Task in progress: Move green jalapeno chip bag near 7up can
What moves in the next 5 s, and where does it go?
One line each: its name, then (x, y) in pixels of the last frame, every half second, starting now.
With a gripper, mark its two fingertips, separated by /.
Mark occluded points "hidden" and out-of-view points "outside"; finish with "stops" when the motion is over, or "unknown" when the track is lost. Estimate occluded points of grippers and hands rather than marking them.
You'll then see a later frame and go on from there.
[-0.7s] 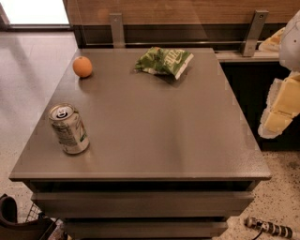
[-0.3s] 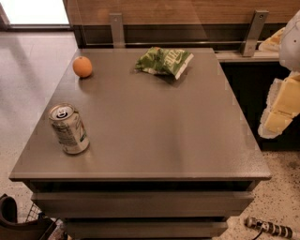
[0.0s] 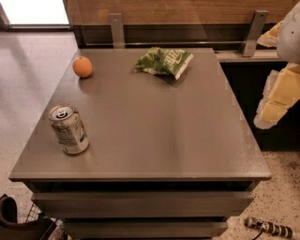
green jalapeno chip bag: (164, 62) (164, 62) (164, 62) (164, 62) (164, 62) (164, 62) (164, 63) (163, 63) (152, 64) (142, 64) (140, 62)
white robot gripper with yellow fingers: (261, 125)/(268, 88) (240, 91)/(253, 58) (219, 73)/(235, 44) (198, 61)/(216, 37) (177, 50)/(197, 31) (172, 49)/(192, 30) (157, 53)/(177, 37) (146, 63)/(165, 48) (138, 69)/(157, 54) (131, 71)/(146, 58) (131, 69)/(135, 62)

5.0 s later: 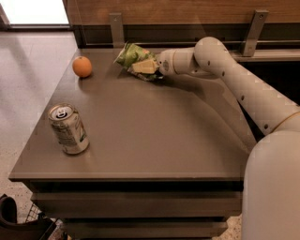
green jalapeno chip bag: (140, 62) (140, 62) (140, 62) (140, 62) (143, 59) (154, 50) (168, 38) (170, 41) (155, 70) (143, 98) (140, 107)
white robot gripper with yellow fingers: (131, 69)/(135, 62) (131, 69)/(135, 63) (131, 69)/(135, 63) (131, 69)/(135, 63) (134, 65)/(138, 59) (144, 56)/(148, 50) (158, 46)/(161, 39) (160, 51)/(163, 43) (146, 81)/(149, 72) (134, 110)/(137, 100) (131, 120)/(134, 110)

